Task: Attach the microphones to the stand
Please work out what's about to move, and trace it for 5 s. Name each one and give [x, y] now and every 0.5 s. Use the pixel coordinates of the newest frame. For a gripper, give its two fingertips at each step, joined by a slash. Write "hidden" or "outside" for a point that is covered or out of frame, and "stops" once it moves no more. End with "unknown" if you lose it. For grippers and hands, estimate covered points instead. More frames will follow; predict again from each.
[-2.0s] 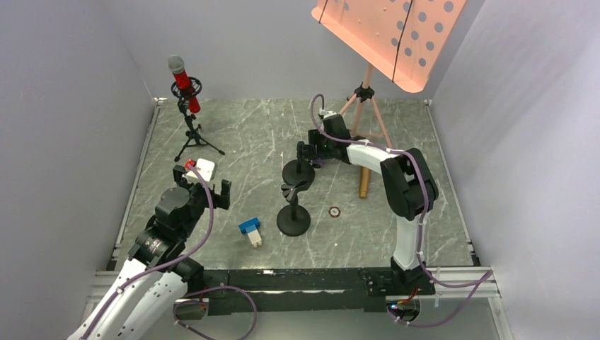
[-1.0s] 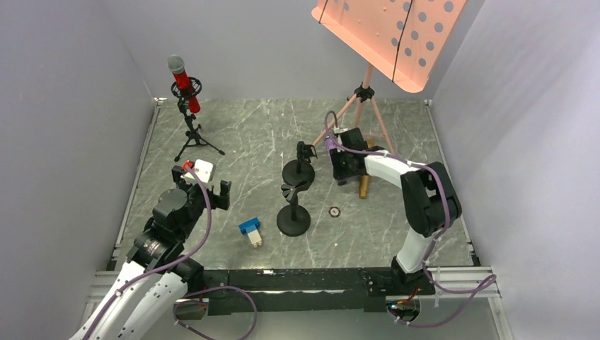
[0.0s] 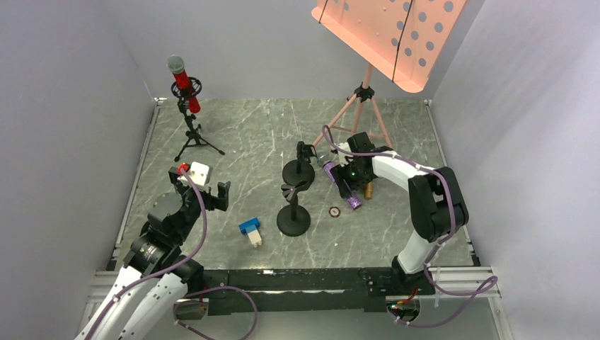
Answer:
purple glitter microphone: [339, 181] [341, 181] [341, 181] [341, 182] [347, 174] [348, 164] [339, 156] [333, 162] stops
robot's left gripper: [199, 171]/[229, 181] [200, 172]/[230, 182] [201, 173]/[230, 183] [201, 172]/[230, 183] [206, 173]/[235, 185] [227, 163]/[251, 180] [274, 152]/[286, 170] [310, 143]/[322, 162] [316, 135]/[332, 152] [327, 137]/[341, 153] [332, 139]/[341, 150]
robot's right gripper: [342, 195]/[355, 188] [337, 194]/[351, 185] [328, 178]/[341, 170] [327, 176]/[334, 171] [331, 173]/[339, 167] [334, 160]/[340, 151] [327, 158]/[328, 144] [324, 163]/[324, 150] [325, 166]/[324, 154] stops

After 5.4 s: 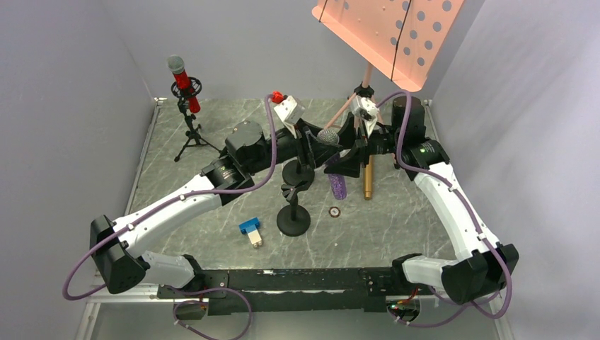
purple glitter microphone: [333, 163] [333, 163] [330, 159] [321, 160] [321, 160] [321, 160] [321, 160] [304, 165] [298, 178] stops
robot's left gripper: [333, 135]/[342, 146] [333, 134]/[343, 145] [282, 148]/[298, 176] [272, 195]/[283, 225] [282, 179]/[295, 208] [285, 179]/[296, 201] [290, 188]/[294, 197] [291, 189]/[293, 195] [289, 190]/[291, 196] stops
robot's right gripper: [324, 169]/[321, 150] [323, 164]/[321, 152] [319, 159]/[317, 147] [311, 161]/[309, 149] [311, 161]/[309, 149] [310, 162]/[308, 149] [310, 162]/[308, 149] [295, 168]/[291, 155] [288, 187]/[283, 175] [288, 191]/[283, 179] [289, 186]/[285, 174]

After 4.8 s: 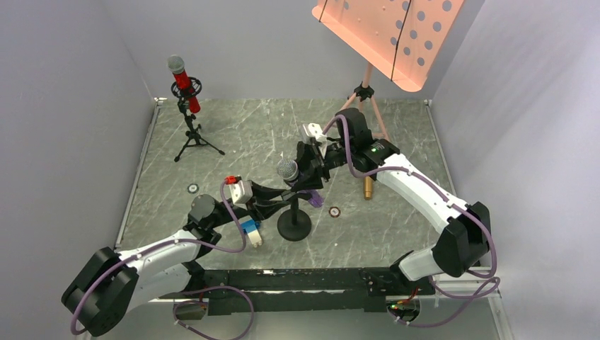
purple glitter microphone: [300, 183] [299, 181] [299, 181] [300, 183] [301, 185] [306, 186] [312, 190] [310, 193] [306, 189] [284, 164] [261, 138]
black round-base microphone stand: [294, 216] [295, 217] [296, 219] [298, 220] [298, 221] [299, 223] [301, 224] [302, 226] [298, 223] [277, 203] [255, 180]
robot's left gripper: [286, 193]/[289, 200] [285, 193]/[287, 200] [285, 194]/[287, 200] [283, 188]/[289, 204] [279, 182]/[288, 206] [274, 183]/[284, 210] [277, 194]/[288, 220] [290, 200]/[300, 224] [302, 203]/[310, 220] [301, 209]/[303, 212] [253, 158]/[257, 161]
robot's right gripper: [290, 189]/[285, 177] [290, 185]/[286, 173] [290, 185]/[286, 174] [290, 186]/[286, 175] [290, 190]/[286, 178] [293, 200]/[285, 178] [310, 202]/[300, 174] [328, 205]/[322, 174] [342, 202]/[342, 173] [344, 200]/[345, 172] [346, 199]/[347, 170]

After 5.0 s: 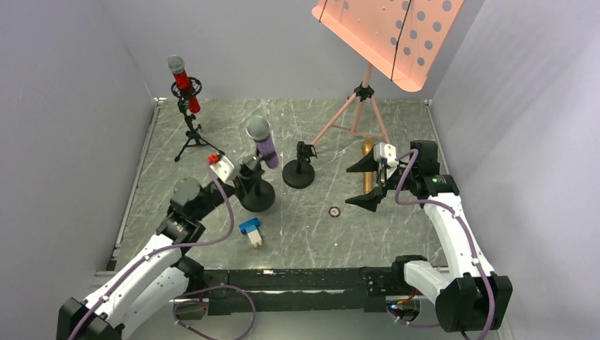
purple glitter microphone: [263, 142] [239, 93] [241, 75] [240, 81] [233, 86] stops
black round-base microphone stand: [257, 184] [238, 139] [240, 115] [241, 121] [242, 127] stops
robot's left gripper: [259, 165]/[263, 168] [237, 121]/[241, 123] [240, 99]/[243, 100] [241, 105]/[244, 107] [231, 108]/[247, 113] [221, 124]/[245, 130] [233, 156]/[253, 160] [264, 181]/[281, 190] [282, 172]/[299, 182] [293, 159]/[308, 165] [302, 157]/[307, 159]

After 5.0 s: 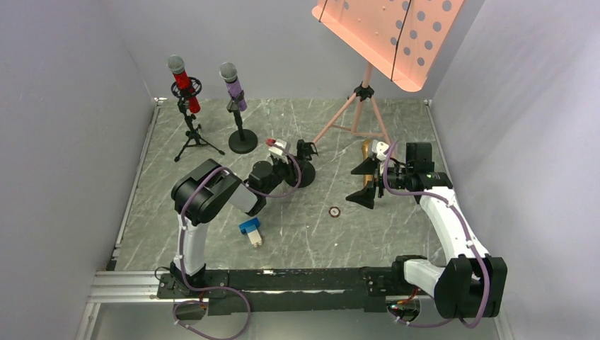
gold microphone: [368, 169] [368, 169] [368, 169] [368, 169] [368, 169] [368, 169] [368, 169] [368, 169] [368, 169] [362, 169] [356, 173]
black round-base microphone stand: [300, 165] [297, 181] [298, 203] stops
robot's left gripper: [302, 157]/[307, 160] [300, 175]/[303, 177] [299, 194]/[304, 200] [285, 191]/[301, 208] [274, 190]/[293, 208] [273, 202]/[292, 216] [268, 193]/[288, 204] [260, 193]/[281, 202] [255, 198]/[276, 206] stops
robot's right gripper: [346, 197]/[351, 172] [346, 198]/[351, 174] [347, 199]/[351, 176] [347, 199]/[352, 176] [348, 197]/[353, 174] [348, 194]/[355, 171] [350, 184]/[362, 164] [359, 178]/[377, 165] [359, 180]/[381, 173] [360, 182]/[370, 179] [356, 187]/[363, 184]

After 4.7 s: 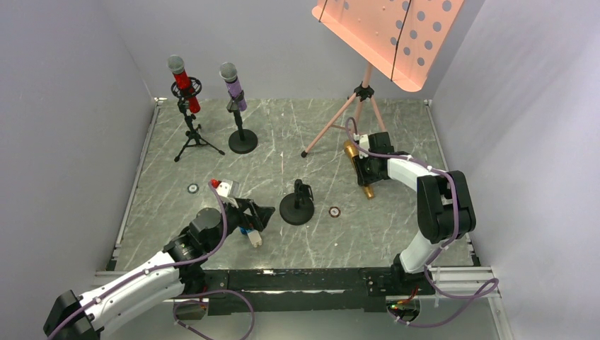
gold microphone: [359, 169] [353, 176] [350, 178] [349, 159] [339, 164] [338, 169] [339, 170] [339, 170] [303, 167] [253, 182] [239, 193]
robot's left gripper: [253, 200]/[273, 207] [254, 198]/[275, 205] [255, 197]/[276, 204] [263, 185]/[277, 191] [297, 160]/[311, 171] [320, 165]/[336, 176] [334, 158]/[344, 166] [338, 156]/[346, 162] [307, 150]/[314, 160] [251, 166]/[260, 180] [240, 178]/[251, 189]
robot's right gripper: [360, 182]/[367, 180] [356, 190]/[362, 186] [355, 193]/[362, 189] [354, 177]/[360, 174] [347, 184]/[348, 178] [346, 190]/[346, 183] [346, 192]/[346, 185] [346, 192]/[346, 184] [346, 201]/[345, 177] [325, 207]/[324, 190] [312, 199]/[317, 183]

